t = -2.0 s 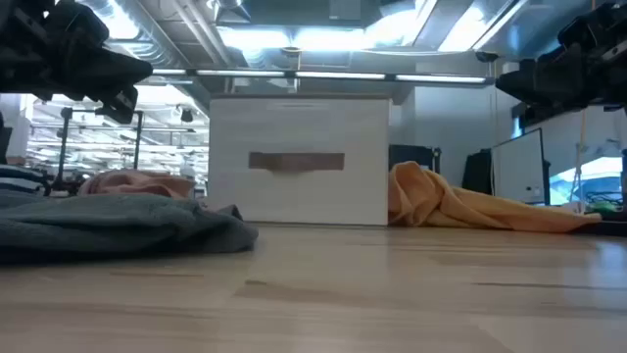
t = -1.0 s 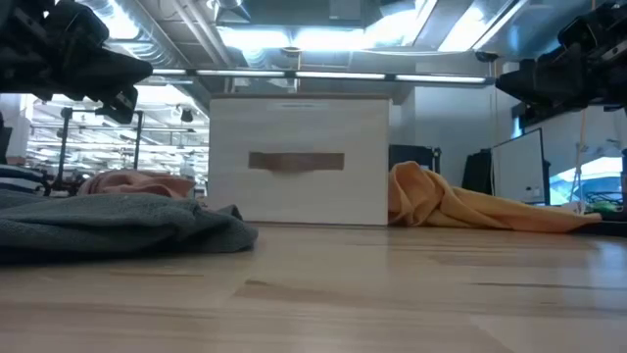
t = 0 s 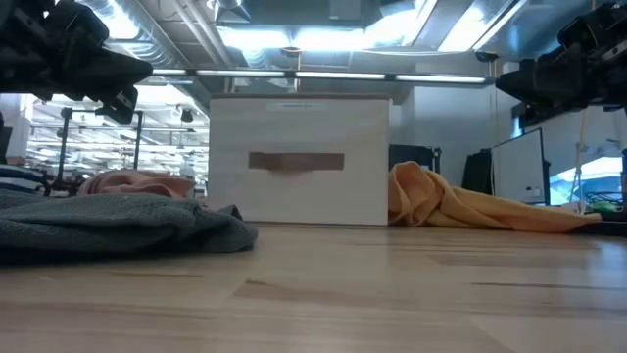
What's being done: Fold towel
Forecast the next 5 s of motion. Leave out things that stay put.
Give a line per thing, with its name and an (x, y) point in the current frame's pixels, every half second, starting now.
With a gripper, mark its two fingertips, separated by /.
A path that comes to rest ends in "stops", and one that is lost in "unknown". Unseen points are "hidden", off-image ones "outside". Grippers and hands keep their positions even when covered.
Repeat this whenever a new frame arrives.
gray towel: (103, 226) (103, 226) (103, 226) (103, 226) (103, 226) (103, 226) (103, 226) (103, 226) (93, 209) (116, 173) (159, 156)
robot's left gripper: (147, 69)/(147, 69) (150, 33)/(150, 33) outside outside outside (17, 83)/outside outside outside outside (177, 66)/(176, 66) (278, 0)/outside
robot's right gripper: (499, 80)/(496, 83) (499, 80)/(496, 83) (495, 81)/(493, 84) (496, 73)/(494, 78) (504, 64)/(501, 69) (507, 64)/(503, 69) (494, 81)/(490, 87) (493, 88)/(481, 106) (491, 66)/(479, 85) outside/(476, 20) (455, 26)/(435, 48)

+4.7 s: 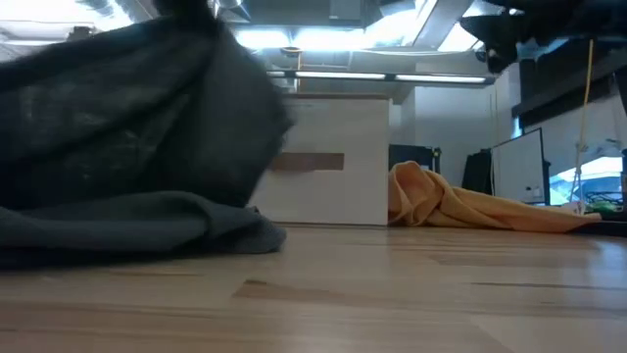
gray towel: (135, 155) (175, 157) (207, 159) (205, 159) (204, 159) (204, 159) (204, 159) (204, 161) (212, 200) (214, 213) (214, 214)
robot's left gripper: (232, 29)/(232, 29) outside outside outside outside outside outside (287, 8)/(289, 5) outside (106, 156)/(77, 154) (66, 200)/(34, 205)
robot's right gripper: outside/(460, 14) (449, 84)/(432, 98) (406, 41)/(389, 66) (395, 34)/(384, 60) (415, 28)/(401, 65) outside/(385, 25) (388, 19)/(388, 44) (388, 52)/(388, 52) (420, 81)/(420, 81) (412, 110)/(412, 110) (412, 110)/(412, 110)

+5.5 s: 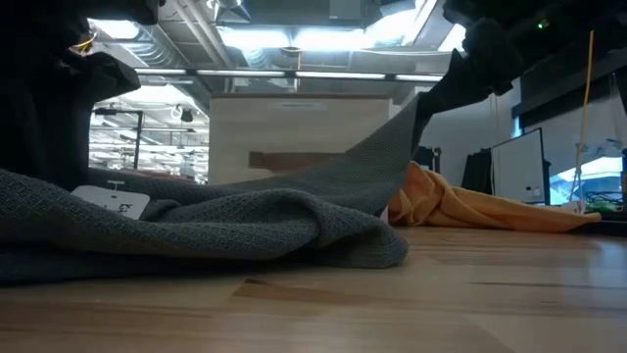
gray towel: (214, 214) (212, 213) (205, 208) (202, 205) (208, 210) (211, 213) (212, 214) (212, 214) (240, 203) (276, 190) (312, 176)
robot's left gripper: (87, 206)/(59, 212) (127, 200)/(109, 210) (116, 147)/(114, 150) (95, 166)/(95, 167) (117, 61)/(118, 46) (81, 144)/(43, 126) (105, 171)/(63, 176) (91, 215)/(35, 236) (147, 193)/(126, 206) (169, 44)/(168, 44) outside
robot's right gripper: (412, 110)/(412, 110) (412, 110)/(412, 110) (412, 110)/(412, 110) (412, 110)/(412, 111) (412, 111)/(413, 111) (416, 118)/(416, 118) (415, 117)/(415, 117) (416, 117)/(416, 117) (416, 117)/(416, 117) (424, 58)/(424, 58) outside

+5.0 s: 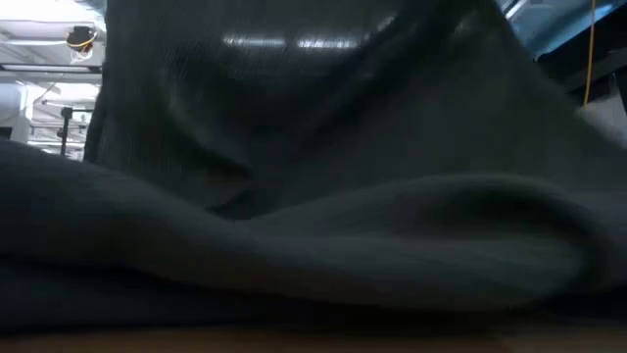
gray towel: (312, 176) (300, 157) (289, 137) (254, 127) (274, 126) (287, 126) (266, 123) (281, 140) (308, 162) (295, 148) (263, 132)

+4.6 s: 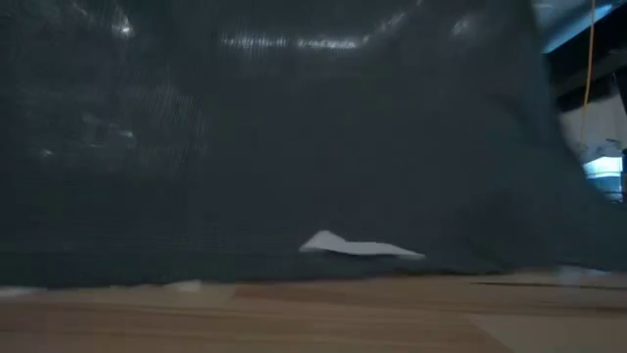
gray towel: (289, 142) (257, 130) (260, 140) (302, 171) (306, 180) (290, 190) (283, 202) (280, 210) (279, 216) stops
robot's left gripper: outside outside outside outside outside outside outside outside outside outside (134, 3)/(134, 2)
robot's right gripper: outside outside outside outside outside outside outside (438, 55)/(438, 55) (429, 82)/(429, 82) (428, 50)/(429, 50) (420, 72)/(420, 72)

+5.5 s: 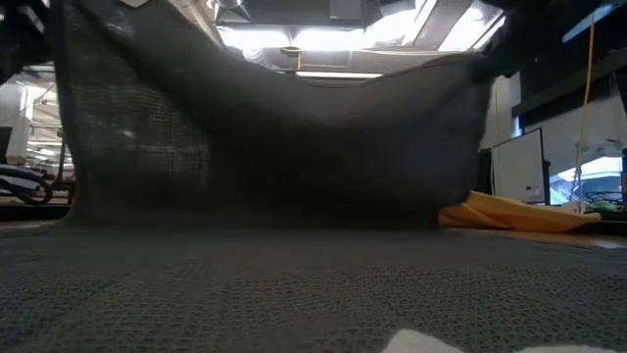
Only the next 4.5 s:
gray towel: (284, 218) (290, 208) (290, 219) (297, 234) (307, 208) (313, 186) (313, 224) (313, 279) stops
robot's left gripper: outside outside outside (63, 36)/(63, 36) outside outside outside outside outside (80, 172)/(63, 164)
robot's right gripper: (477, 74)/(477, 74) (553, 79)/(553, 79) (583, 58)/(582, 58) outside outside outside outside outside outside (620, 110)/(563, 126)

